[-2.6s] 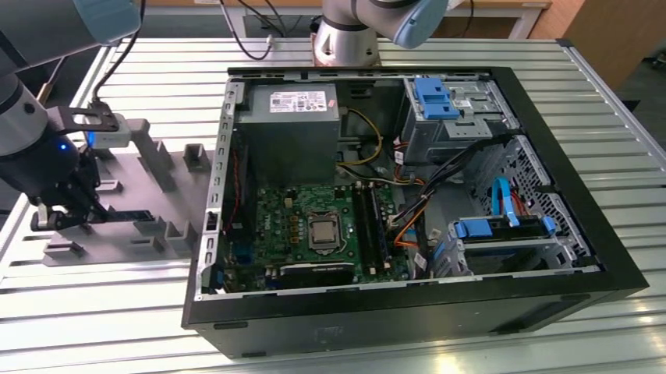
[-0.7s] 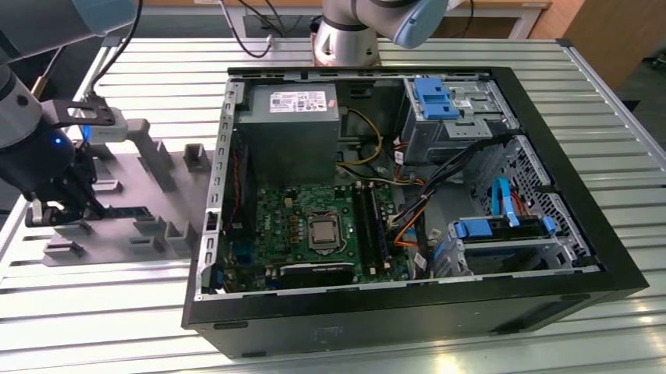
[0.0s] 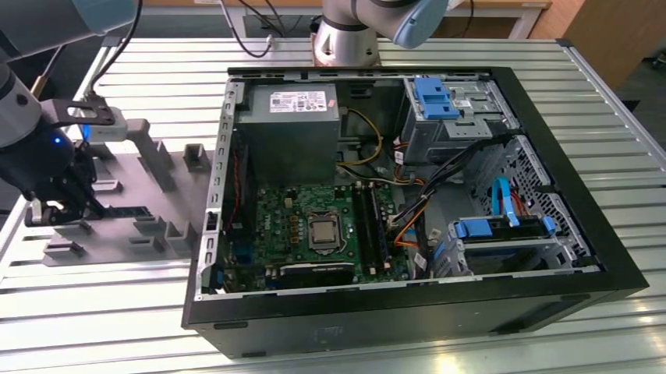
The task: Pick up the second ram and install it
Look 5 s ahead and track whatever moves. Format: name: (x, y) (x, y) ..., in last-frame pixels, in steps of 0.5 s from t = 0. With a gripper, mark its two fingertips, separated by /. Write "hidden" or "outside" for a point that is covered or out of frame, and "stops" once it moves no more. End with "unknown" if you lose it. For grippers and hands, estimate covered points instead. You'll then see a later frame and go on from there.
RAM stick: (97, 214) (95, 213) (94, 211) (92, 209) (90, 208) (88, 206) (86, 203) (83, 201) (81, 198) (78, 194) (75, 190)
gripper: (101, 222)/(100, 225) (100, 222)/(100, 224) (98, 220)/(98, 222) (97, 218)/(96, 220) (96, 217)/(95, 219) (94, 215)/(93, 218) (92, 213)/(91, 216) (89, 210)/(88, 213) (86, 208)/(85, 210) (83, 205)/(82, 207) (79, 202)/(79, 204)

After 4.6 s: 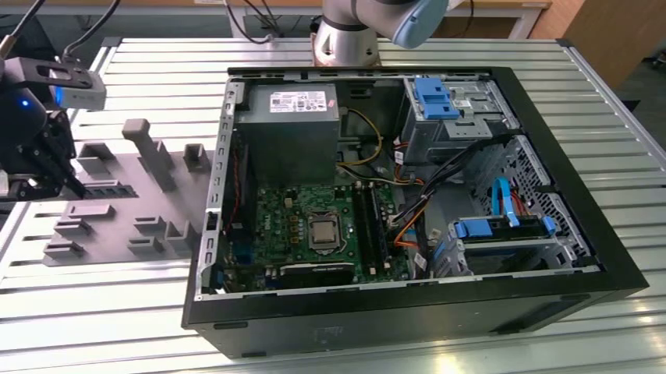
RAM stick: (77, 193) (74, 190) (70, 187) (67, 183) (65, 180) (61, 176) (57, 172) (53, 168) (49, 164) (45, 160) (41, 156)
gripper: (82, 204)/(81, 207) (79, 201)/(78, 204) (76, 198)/(75, 201) (73, 195)/(72, 198) (69, 192)/(68, 195) (66, 189)/(65, 192) (62, 185)/(61, 188) (59, 182)/(58, 185) (56, 179)/(55, 182) (51, 175)/(50, 178) (47, 171)/(46, 174)

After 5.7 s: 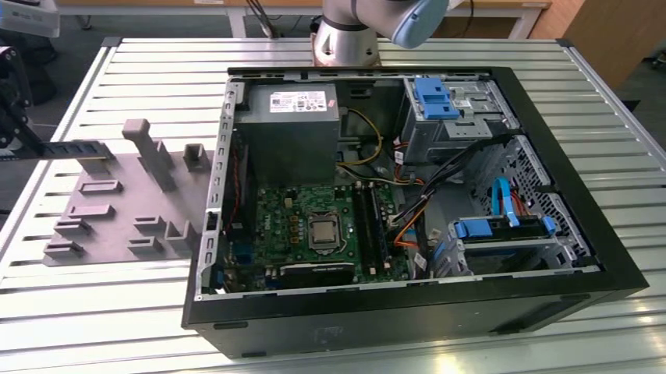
RAM stick: (35, 151) (31, 147) (27, 142) (23, 138) (20, 134) (16, 130) (13, 126) (11, 123) (8, 120) (9, 118) (14, 118)
gripper: (42, 167)/(41, 169) (39, 163)/(38, 166) (35, 160)/(34, 162) (31, 156)/(30, 159) (29, 152)/(27, 155) (25, 148)/(23, 151) (20, 143)/(19, 146) (16, 139)/(14, 142) (16, 139)/(14, 142) (17, 139)/(15, 142) (24, 139)/(22, 141)

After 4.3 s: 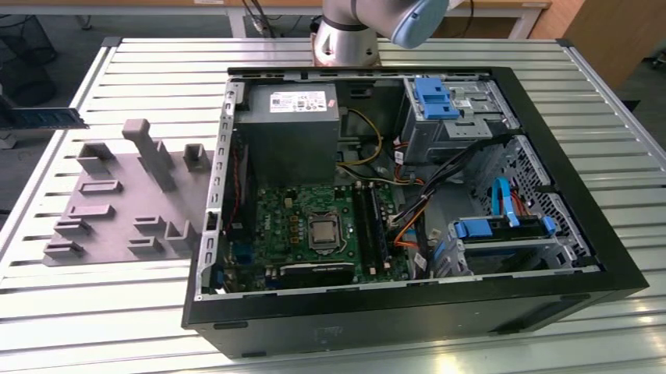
RAM stick: (7, 118) (12, 118) (20, 118) (29, 118) (36, 118) (42, 118) (47, 118) (51, 118) (54, 118) stops
gripper: (16, 139)/(14, 142) (20, 139)/(19, 142) (30, 138)/(28, 141) (39, 138)/(37, 141) (47, 138)/(45, 141) (53, 137)/(51, 140) (57, 137)/(55, 140) (60, 137)/(59, 140) stops

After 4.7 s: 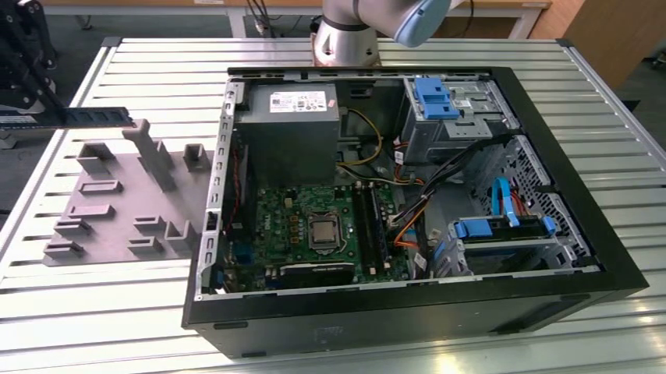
RAM stick: (56, 118) (57, 118) (58, 118) (61, 118) (64, 118) (67, 118) (70, 118) (73, 118) (77, 117) (80, 117) (83, 117)
gripper: (64, 137)/(63, 140) (65, 137)/(64, 140) (67, 137)/(66, 140) (69, 137)/(68, 140) (72, 137)/(71, 140) (75, 137)/(74, 139) (78, 137)/(77, 139) (81, 136)/(79, 139) (83, 136)/(82, 139) (86, 136)/(85, 139) (89, 136)/(87, 139)

